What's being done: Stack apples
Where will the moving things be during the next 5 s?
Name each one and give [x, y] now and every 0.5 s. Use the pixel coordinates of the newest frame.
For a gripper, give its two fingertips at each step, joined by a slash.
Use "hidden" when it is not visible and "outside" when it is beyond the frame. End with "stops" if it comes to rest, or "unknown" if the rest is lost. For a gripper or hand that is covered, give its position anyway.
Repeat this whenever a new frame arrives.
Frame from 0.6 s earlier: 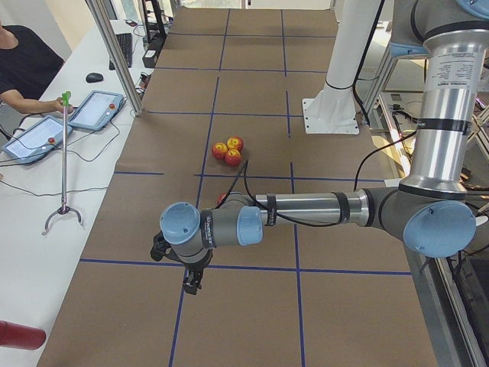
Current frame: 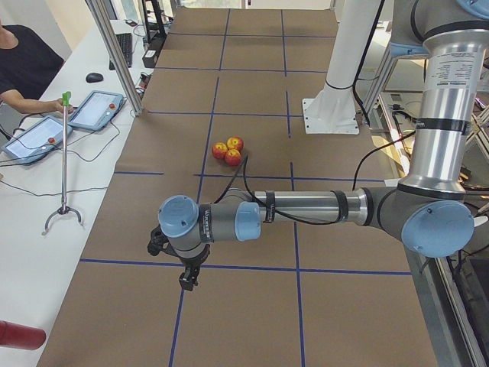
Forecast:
red-yellow apple: hidden hidden [226, 203] [226, 203] [226, 203] [226, 203] [226, 203] [225, 187] [222, 162] [221, 145] [225, 142]
robot's left gripper: [194, 283]/[206, 255] [190, 282]/[203, 254] [192, 236]/[202, 213] [203, 207]/[213, 188] [213, 203]/[223, 187] [217, 206]/[226, 190] [218, 209]/[228, 194] [219, 202]/[226, 191] [213, 170]/[216, 157] [214, 153]/[216, 141] [220, 150]/[222, 138]

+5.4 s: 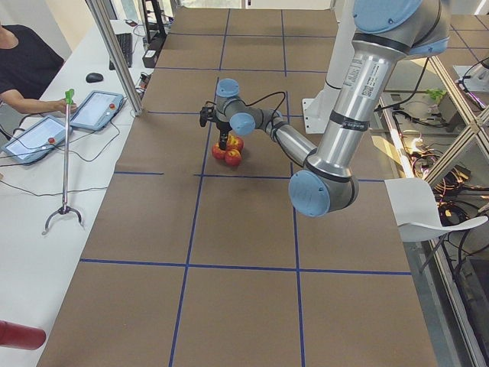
robot's left gripper: [222, 149]/[223, 138] [225, 149]/[226, 137] [225, 148]/[227, 136] [224, 148]/[227, 133] [210, 142]/[214, 126] [203, 196]/[211, 176] [206, 266]/[213, 238] [212, 274]/[218, 245] [221, 280]/[226, 250] stops

